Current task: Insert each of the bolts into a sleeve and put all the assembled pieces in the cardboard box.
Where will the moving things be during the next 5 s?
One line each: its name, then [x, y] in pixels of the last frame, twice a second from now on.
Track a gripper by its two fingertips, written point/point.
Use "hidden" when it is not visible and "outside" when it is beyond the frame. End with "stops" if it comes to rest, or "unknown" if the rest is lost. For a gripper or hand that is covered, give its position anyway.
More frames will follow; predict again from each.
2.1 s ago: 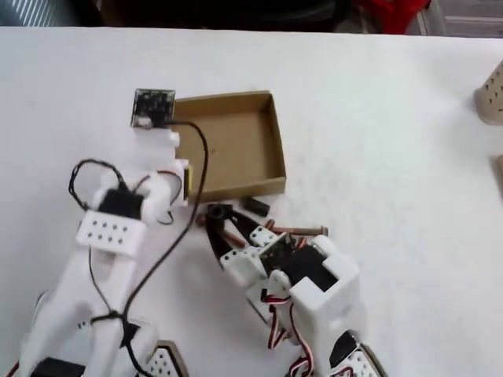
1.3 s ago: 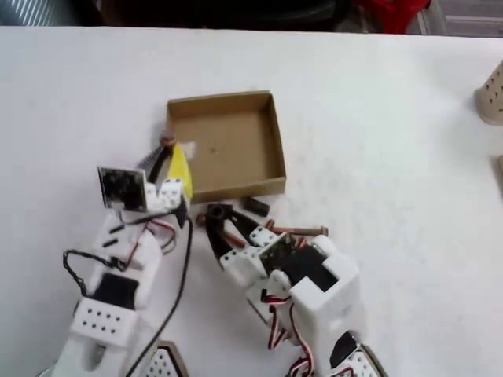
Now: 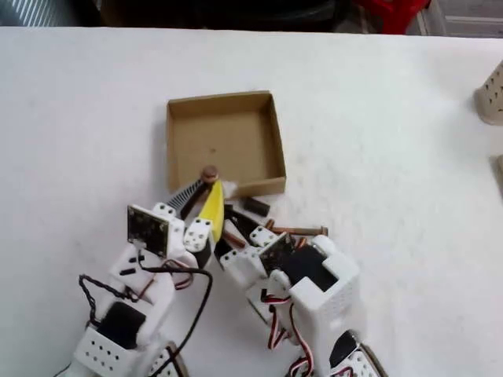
copper bolt: [211, 181] [215, 184] [211, 178] [208, 173] [205, 169] [205, 171] [208, 175] [211, 179] [214, 188] [217, 199] [219, 206]
left gripper: [205, 178]/[218, 181] [209, 181]/[221, 184] [205, 176]/[217, 178] [201, 170]/[214, 171] [198, 165]/[211, 167] [199, 167]/[211, 168] [202, 171]/[215, 173] [206, 175]/[218, 178] [209, 185]/[221, 188] [206, 190]/[222, 193] [193, 183]/[218, 185]

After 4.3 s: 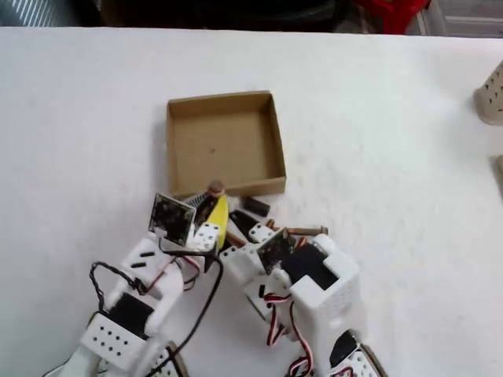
copper bolt: [217, 196] [218, 203] [219, 210] [219, 215] [221, 217] [233, 207] [263, 186] [276, 196] [282, 203] [276, 183] [258, 154]
black sleeve: hidden hidden hidden [218, 211] [220, 213] [233, 203] [263, 181] [276, 188] [280, 190] [276, 173] hidden
left gripper: [211, 192]/[223, 196] [198, 185]/[219, 188] [184, 178]/[215, 180] [161, 167]/[199, 163] [103, 188]/[111, 187] [119, 225]/[130, 225] [125, 244]/[136, 244] stops
right gripper: [209, 216]/[226, 208] [209, 216]/[226, 208] [209, 215]/[226, 208] [209, 215]/[226, 207] [211, 217]/[228, 209] [224, 208]/[241, 200] [254, 185]/[272, 180] [267, 191]/[284, 186] [273, 195]/[289, 189] [264, 169]/[280, 164] [245, 143]/[261, 137]

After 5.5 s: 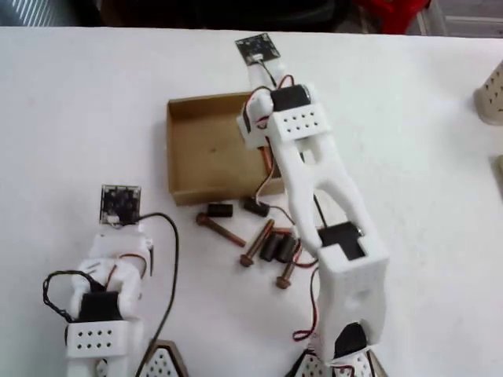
copper bolt: [264, 148] [265, 145] hidden [272, 143] [272, 143] hidden [271, 143] [271, 143] [270, 142] stops
right gripper: [253, 139]/[268, 134] [255, 140]/[270, 135] [256, 137]/[278, 131] [263, 123]/[286, 118] [267, 136]/[290, 130] [255, 193]/[277, 184] [253, 218]/[272, 206] [251, 222]/[268, 208] [249, 216]/[263, 200] [249, 216]/[261, 197] [251, 217]/[259, 195]

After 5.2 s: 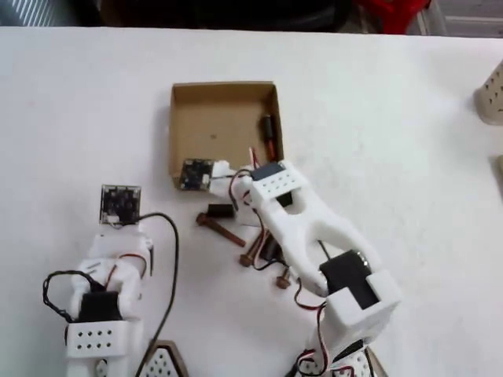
left gripper: [124, 244]/[135, 244] [124, 244]/[135, 244] [124, 244]/[135, 244] [124, 244]/[135, 244] [130, 236]/[141, 236] [140, 223]/[152, 223] [162, 222]/[178, 220] [188, 223]/[209, 220] [199, 223]/[219, 220] [201, 224]/[216, 219] [197, 224]/[208, 218]
right gripper: [252, 217]/[258, 194] [253, 214]/[259, 199] [253, 214]/[259, 200] [256, 211]/[266, 200] [272, 213]/[286, 206] [296, 220]/[310, 216] [303, 220]/[317, 217] [305, 219]/[320, 216] stops

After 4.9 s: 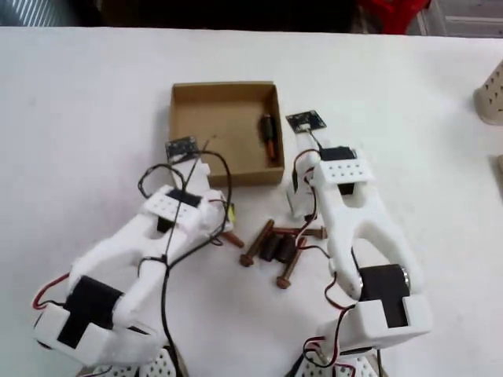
black sleeve: hidden hidden hidden hidden hidden hidden [282, 159] [277, 148] [263, 152] [247, 170] [231, 187]
copper bolt: [221, 229] [184, 230] [169, 231] [167, 231] [167, 230] [160, 219] stops
left gripper: [203, 225]/[214, 218] [173, 221]/[183, 218] [161, 220]/[171, 218] [158, 220]/[168, 218] [159, 219]/[169, 217] [151, 207]/[161, 205] stops
right gripper: [307, 219]/[321, 215] [307, 220]/[321, 216] [307, 221]/[321, 217] [307, 221]/[321, 217] [307, 225]/[321, 221] [296, 214]/[312, 210] [280, 177]/[297, 172] [268, 151]/[286, 147] [253, 155]/[272, 151] [238, 174]/[256, 168] [222, 192]/[240, 184]

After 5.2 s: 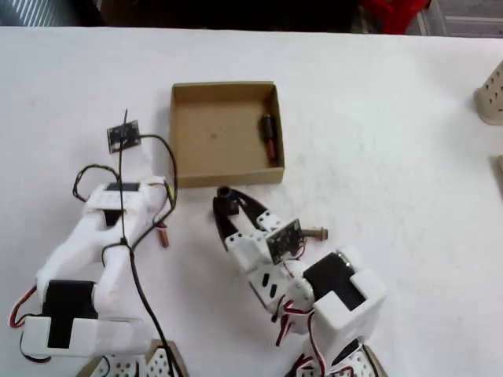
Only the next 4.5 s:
black sleeve: [225, 194] [224, 192] [221, 198] [219, 199] [216, 199] [216, 198] [216, 199] [214, 201] [213, 206] [213, 206]
copper bolt: [160, 219] [160, 219] [150, 210] hidden [173, 168] [175, 162] [183, 164] [193, 173] [198, 176] [200, 169]
left gripper: [151, 207]/[161, 205] [151, 207]/[161, 205] [144, 194]/[155, 193] [151, 177]/[161, 177] [166, 160]/[177, 162] [167, 156]/[181, 156] [174, 159]/[189, 159] [185, 168]/[201, 169] [189, 171]/[205, 171] [193, 163]/[208, 165]
right gripper: [215, 199]/[233, 191] [215, 197]/[233, 190] [212, 204]/[230, 196] [209, 204]/[227, 196] [207, 205]/[225, 197] [207, 204]/[225, 196] [206, 204]/[224, 196] [205, 207]/[223, 199] [204, 211]/[221, 203] [204, 211]/[221, 203]

